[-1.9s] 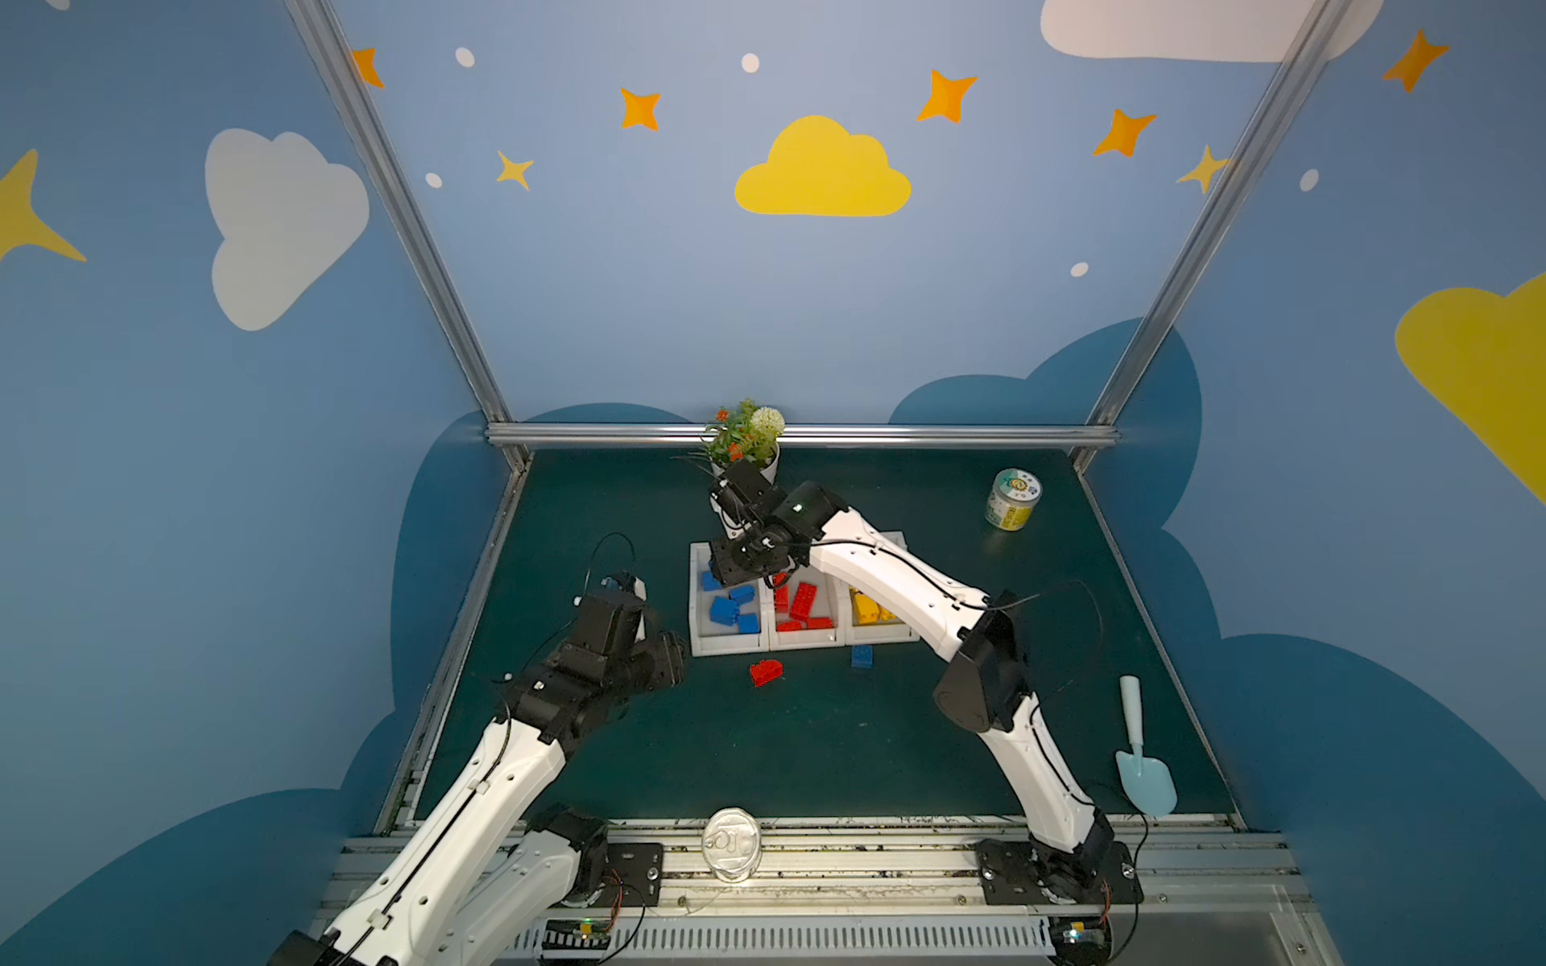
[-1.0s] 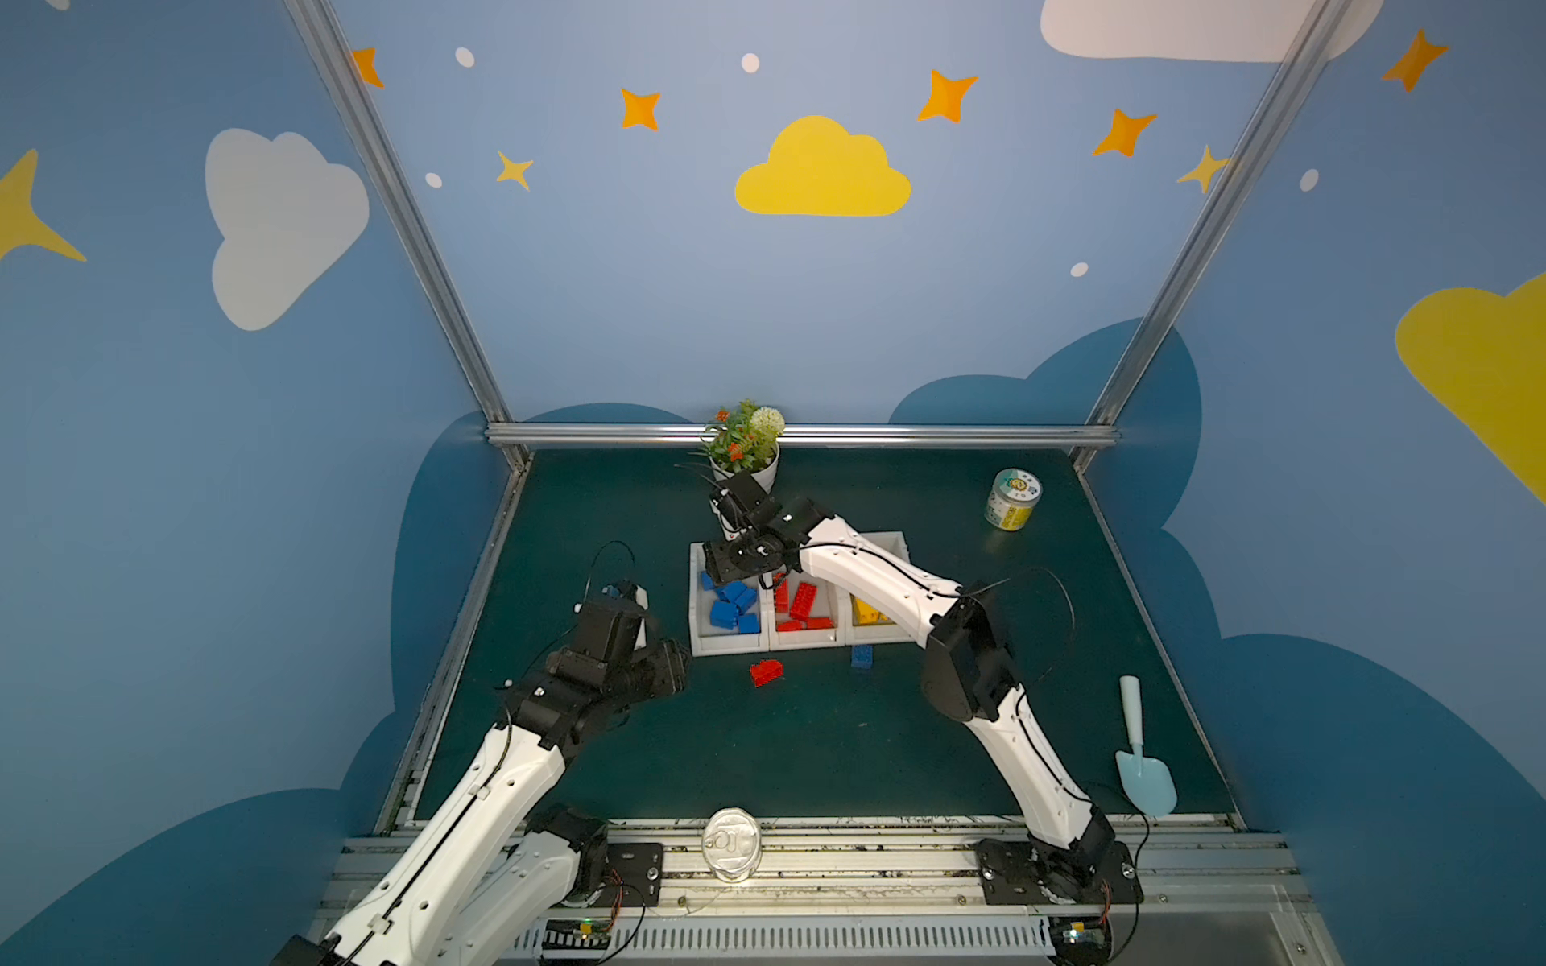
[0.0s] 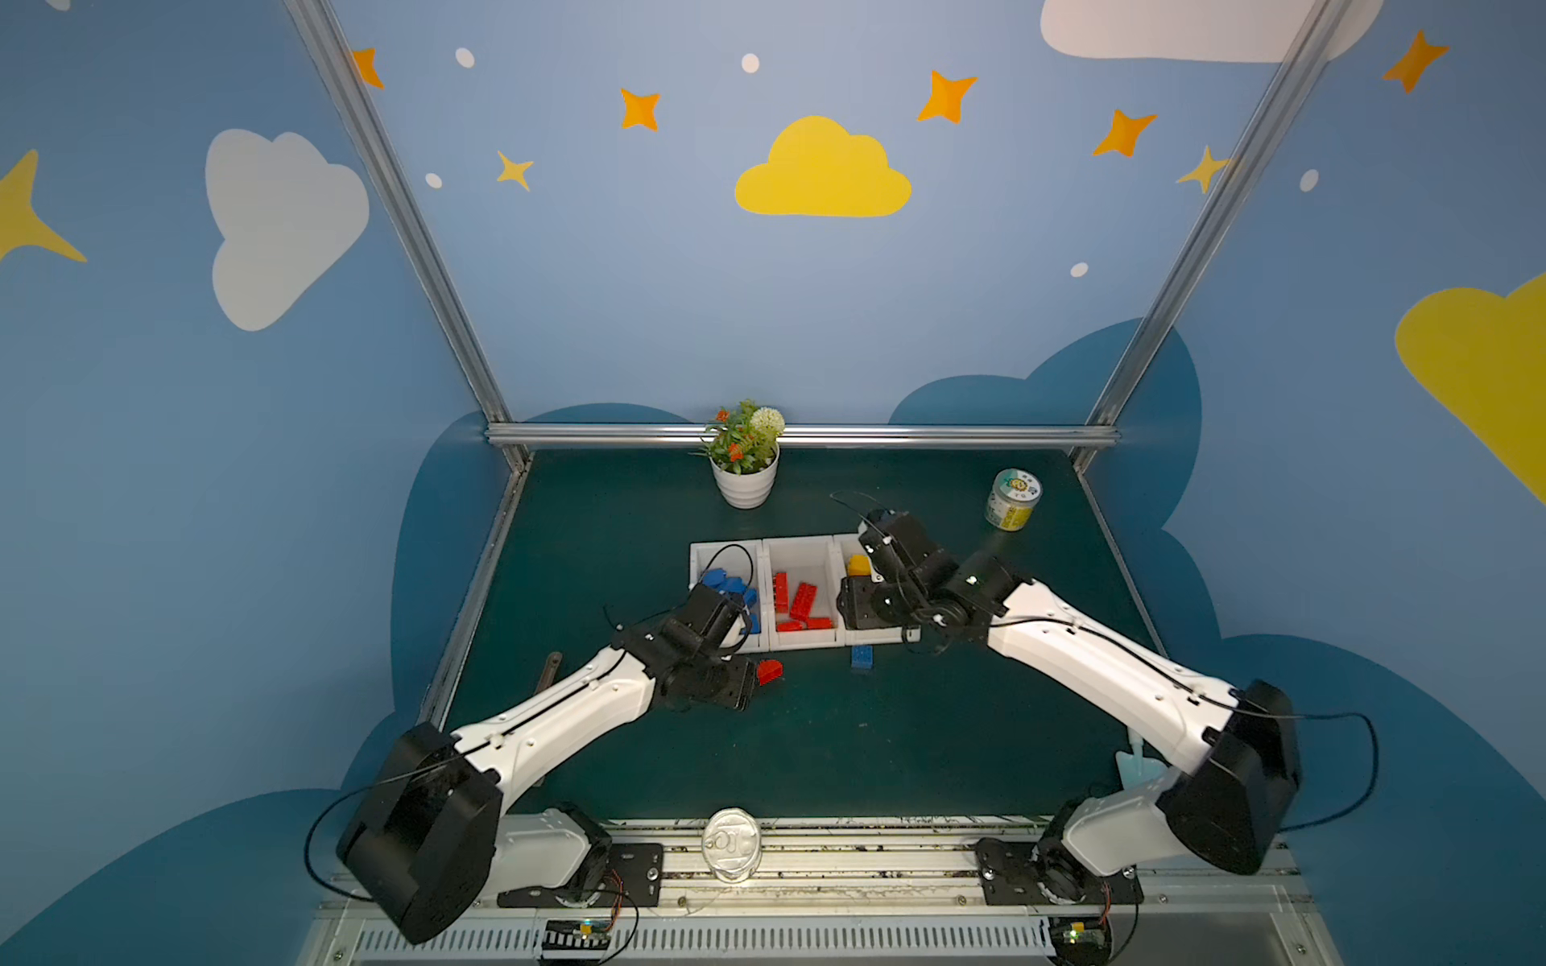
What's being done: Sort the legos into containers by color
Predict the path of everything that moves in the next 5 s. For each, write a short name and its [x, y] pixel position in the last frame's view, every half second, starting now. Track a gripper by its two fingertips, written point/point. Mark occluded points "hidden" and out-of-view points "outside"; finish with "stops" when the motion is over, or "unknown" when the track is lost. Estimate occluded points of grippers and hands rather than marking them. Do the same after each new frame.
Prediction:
red lego brick: [766, 671] hidden hidden hidden hidden hidden hidden [816, 606] stops
left gripper: [705, 642]/[734, 647] [744, 652]/[773, 657] [754, 671]/[780, 664] [756, 671]/[780, 664] [781, 637]/[805, 631] [797, 599]/[819, 594] [785, 586]/[814, 583] [763, 575]/[795, 575] [710, 575]/[742, 577] [678, 579]/[707, 579] [664, 582]/[693, 582]
right gripper: [867, 536]/[896, 529] [940, 548]/[971, 541] [954, 555]/[986, 548] [970, 563]/[1002, 556] [985, 573]/[1017, 568] [996, 581]/[1027, 578] [983, 592]/[1014, 587] [954, 601]/[986, 597] [908, 633]/[937, 625] [865, 644]/[893, 639] [848, 654]/[874, 650]

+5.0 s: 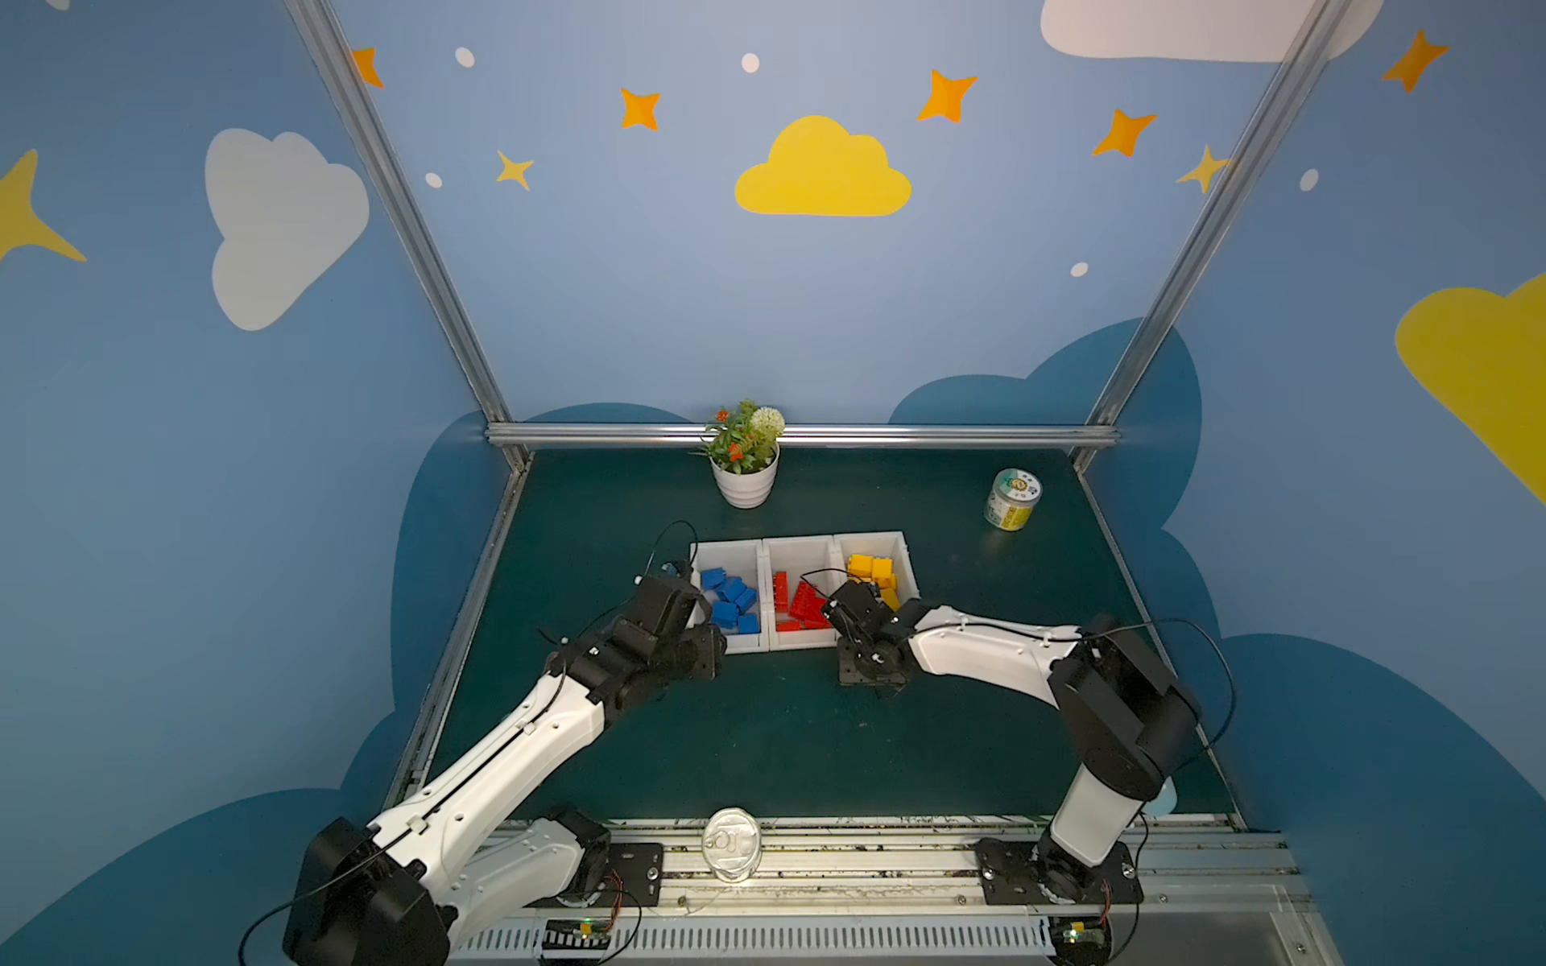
left gripper: [664, 582]/[693, 582] [664, 582]/[693, 582] [662, 583]/[691, 583] [647, 589]/[678, 590] [635, 597]/[667, 599] [633, 597]/[664, 599] [614, 584]/[645, 584] [576, 595]/[602, 595] [583, 558]/[607, 558] stops
right gripper: [848, 654]/[874, 650] [850, 653]/[873, 650] [839, 649]/[861, 646] [782, 619]/[803, 616] [732, 599]/[754, 594] [727, 604]/[756, 599] [763, 536]/[792, 529] [1015, 560]/[1046, 560] [1047, 582]/[1076, 584] [1040, 569]/[1069, 570] [1033, 556]/[1062, 556]

